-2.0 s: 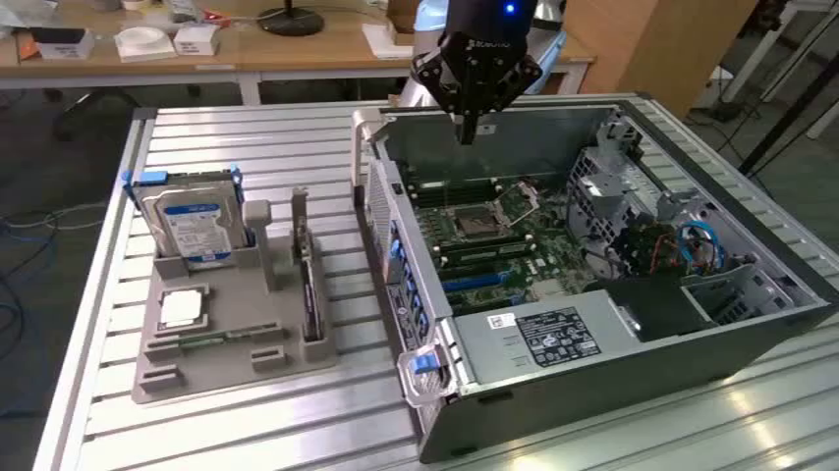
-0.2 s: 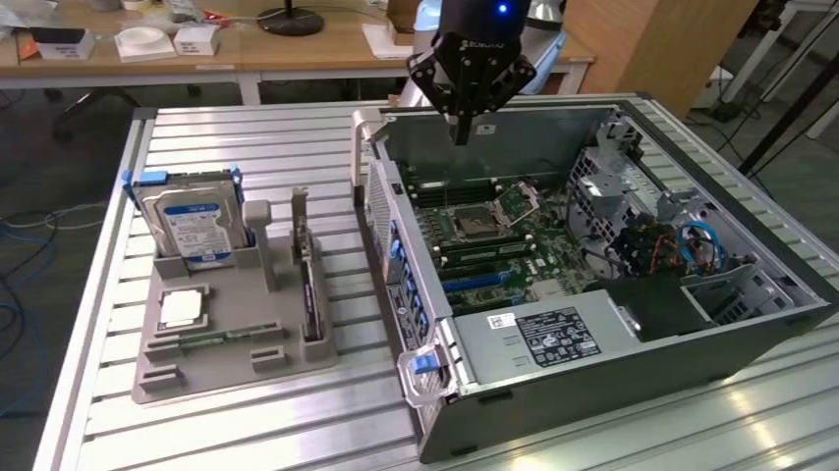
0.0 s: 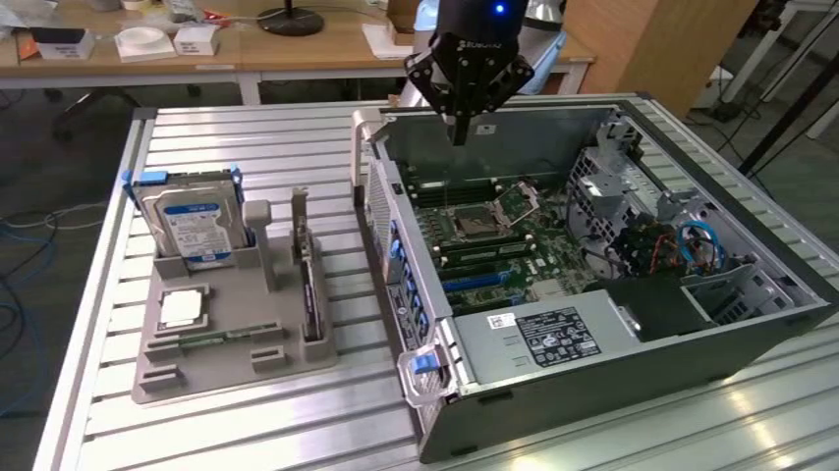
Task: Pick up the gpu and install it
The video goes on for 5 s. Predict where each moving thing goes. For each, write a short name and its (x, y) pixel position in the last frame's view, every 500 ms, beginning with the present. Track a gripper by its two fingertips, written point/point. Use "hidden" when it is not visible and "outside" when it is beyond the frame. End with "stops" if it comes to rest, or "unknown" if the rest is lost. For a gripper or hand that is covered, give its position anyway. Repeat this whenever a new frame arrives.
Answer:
gripper: (454, 142)/(453, 142) (445, 143)/(445, 143) (435, 144)/(434, 144) (424, 145)/(424, 145) (414, 146)/(413, 146) (404, 147)/(403, 147) (391, 148)/(391, 148) (380, 149)/(379, 149) (369, 150)/(368, 150) (359, 151)/(358, 151) (349, 152)/(348, 152)

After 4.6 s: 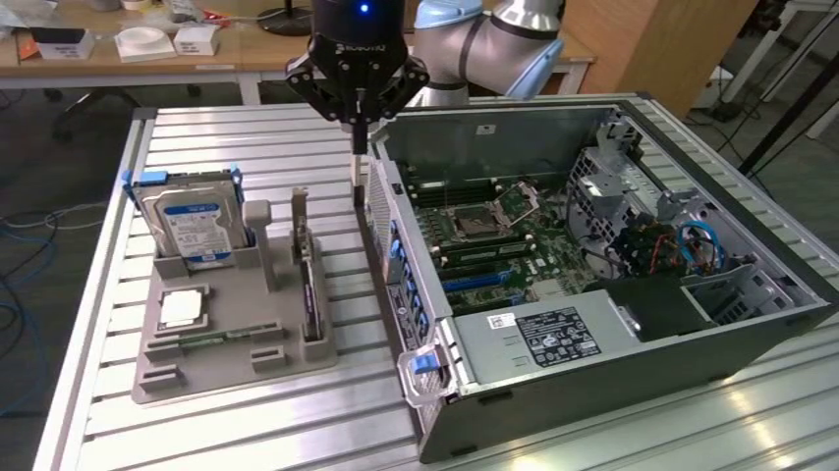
gripper: (357, 151)/(356, 152) (347, 152)/(347, 152) (336, 153)/(335, 154) (320, 155)/(320, 155) (305, 156)/(304, 156) (292, 158)/(291, 158) (286, 158)/(285, 158) (286, 158)/(285, 158) (286, 158)/(285, 158) (286, 161)/(285, 161) (287, 165)/(286, 165)

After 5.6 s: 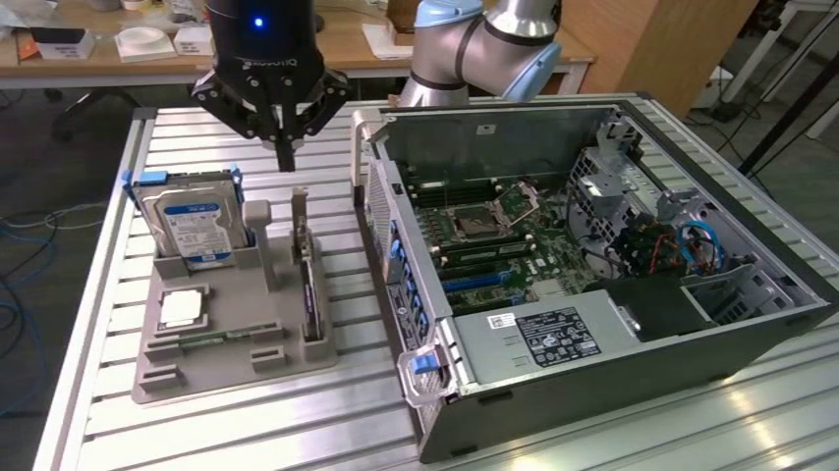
gripper: (288, 170)/(287, 170) (288, 174)/(288, 174) (290, 179)/(289, 179) (291, 182)/(290, 182) (291, 183)/(290, 183) (298, 185)/(284, 185) (307, 185)/(275, 188) (311, 187)/(271, 189) (315, 188)/(268, 191) (316, 192)/(268, 195) (317, 196)/(270, 199)

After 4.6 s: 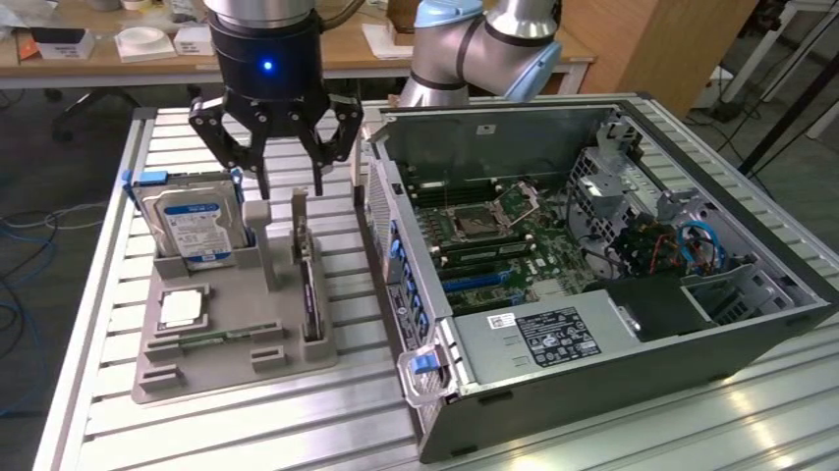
gripper: (316, 193)/(269, 196) (318, 197)/(271, 200) (319, 201)/(273, 205) (320, 205)/(274, 208) (320, 208)/(274, 212) (321, 211)/(275, 214) (322, 213)/(276, 217) (323, 216)/(277, 219) (323, 218)/(278, 222) stops

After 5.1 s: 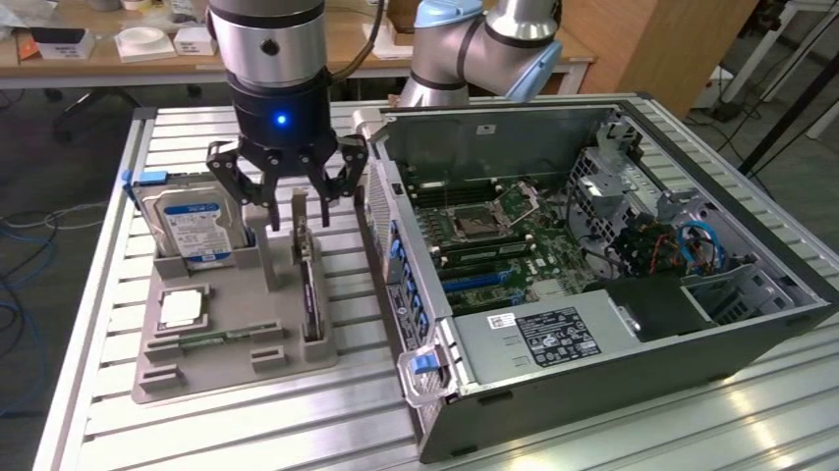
gripper: (323, 224)/(279, 228) (324, 228)/(280, 231) (324, 231)/(280, 235) (324, 235)/(281, 238) (325, 238)/(281, 242) (325, 243)/(282, 247) (326, 249)/(283, 253) (327, 255)/(284, 259) (328, 261)/(285, 266) (328, 268)/(286, 273) (329, 274)/(287, 278)

